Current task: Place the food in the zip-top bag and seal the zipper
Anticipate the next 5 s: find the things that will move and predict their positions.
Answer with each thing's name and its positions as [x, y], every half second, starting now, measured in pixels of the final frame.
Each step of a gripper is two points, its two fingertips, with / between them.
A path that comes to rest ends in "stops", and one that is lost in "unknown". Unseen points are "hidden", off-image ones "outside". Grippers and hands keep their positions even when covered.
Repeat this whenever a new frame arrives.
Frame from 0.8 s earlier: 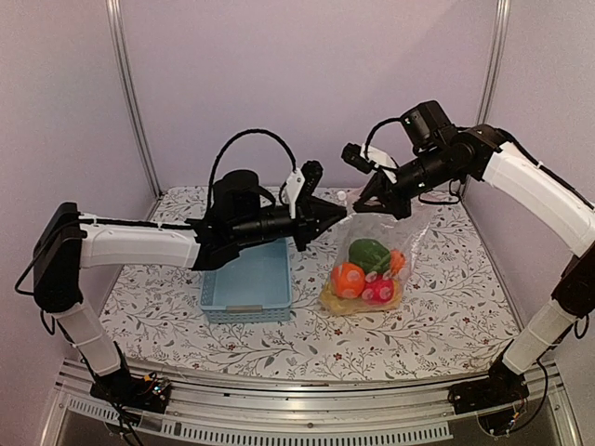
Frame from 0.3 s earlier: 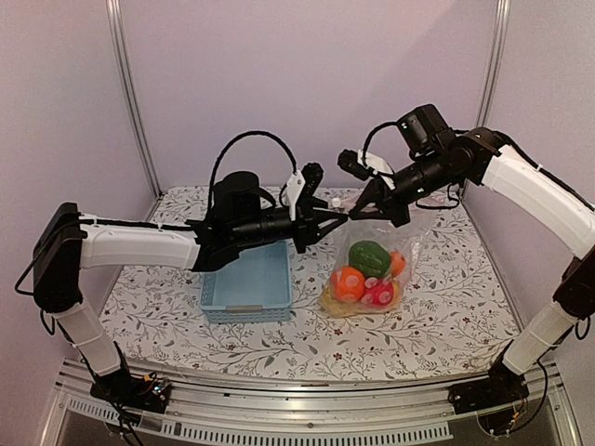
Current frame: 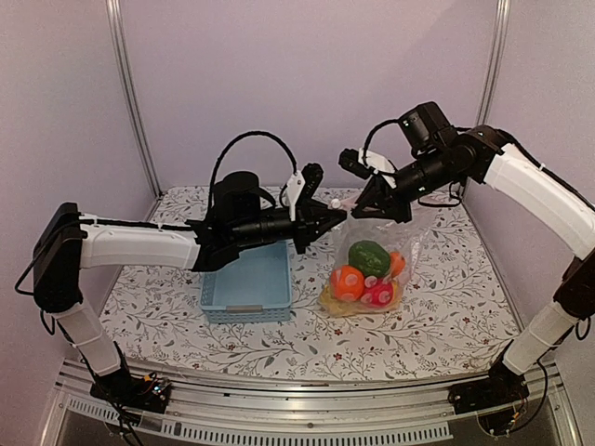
clear zip-top bag with toy food: [374, 257] [375, 256] [372, 258] [371, 259] [371, 259] [370, 260] [368, 261] [365, 259] [362, 258] stops
robot's left gripper: [345, 215]/[345, 216] [345, 217]/[345, 217] [342, 220]/[342, 220] [341, 224]/[341, 224] [341, 224]/[341, 224] [340, 224]/[340, 224] [334, 225]/[334, 225] [330, 221]/[330, 221] [326, 219]/[326, 219] stops
robot's right gripper: [353, 215]/[354, 211] [354, 201]/[355, 187] [339, 215]/[337, 197] [333, 217]/[331, 204] [331, 216]/[330, 209] [331, 214]/[330, 211] [336, 212]/[336, 210] [363, 207]/[363, 204] [396, 208]/[396, 206] [414, 212]/[415, 210] [424, 216]/[425, 213]

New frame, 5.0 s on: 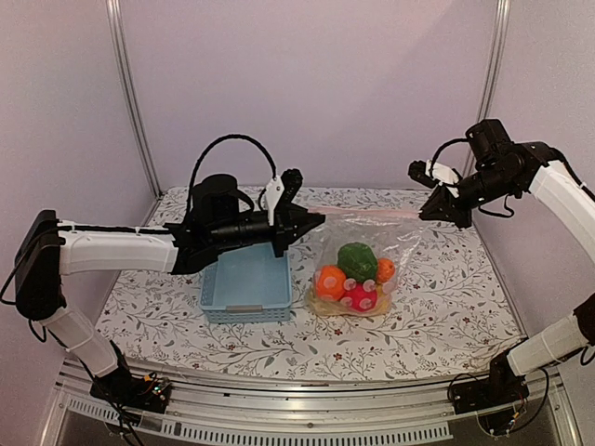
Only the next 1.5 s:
clear zip-top bag with toy food: [360, 259] [364, 229] [364, 227] [359, 248]
robot's left gripper: [322, 218]/[322, 218] [328, 190]/[328, 190] [318, 193]/[323, 203] [275, 167]/[295, 190]
robot's right gripper: [424, 216]/[425, 214] [426, 193]/[426, 191] [416, 208]/[417, 202] [420, 211]/[431, 185]

